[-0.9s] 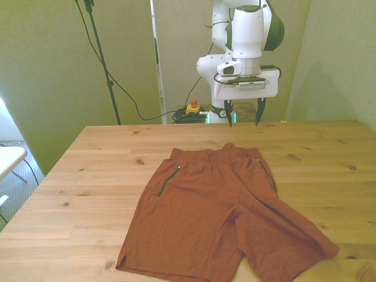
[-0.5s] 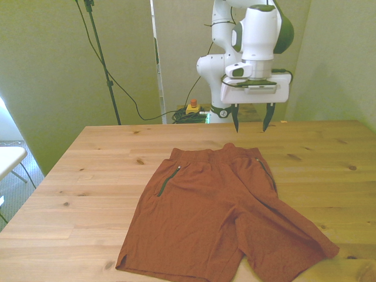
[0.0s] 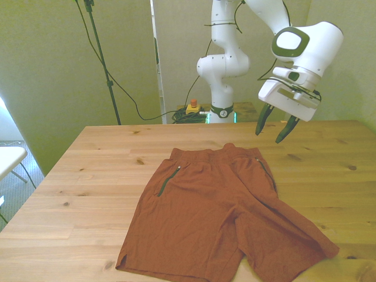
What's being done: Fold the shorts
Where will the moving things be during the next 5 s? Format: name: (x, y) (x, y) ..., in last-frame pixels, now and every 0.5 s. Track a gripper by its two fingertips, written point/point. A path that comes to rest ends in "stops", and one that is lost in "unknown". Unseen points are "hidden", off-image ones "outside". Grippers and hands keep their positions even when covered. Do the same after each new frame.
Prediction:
rust-orange shorts: (219, 220) (219, 220) (219, 220) (219, 220) (219, 220) (219, 220) (222, 218) (225, 215) (229, 211) (217, 210) (209, 210)
gripper: (260, 132)/(278, 139) (258, 137)/(273, 145) (246, 141)/(260, 150) (241, 143)/(256, 152) (245, 146)/(256, 153) (247, 149)/(253, 152) (251, 150)/(251, 150) (257, 132)/(257, 132) (244, 121)/(244, 121) (200, 122)/(200, 122) (180, 135)/(180, 135)

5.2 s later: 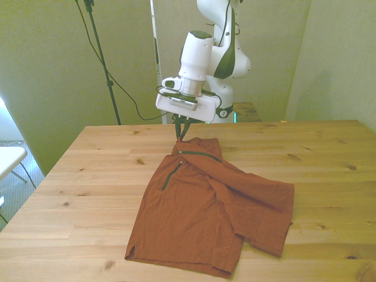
rust-orange shorts: (206, 210) (206, 210) (206, 210) (206, 210) (206, 210) (206, 210) (206, 210) (206, 210) (206, 210) (205, 210) (196, 211)
gripper: (179, 139)/(179, 139) (175, 140)/(183, 143) (172, 126)/(189, 131) (208, 133)/(232, 139) (259, 161)/(278, 167) (285, 182)/(301, 186) (263, 188)/(281, 193) (263, 189)/(279, 194) (267, 191)/(276, 193) (267, 190)/(268, 191) (200, 175)/(200, 175)

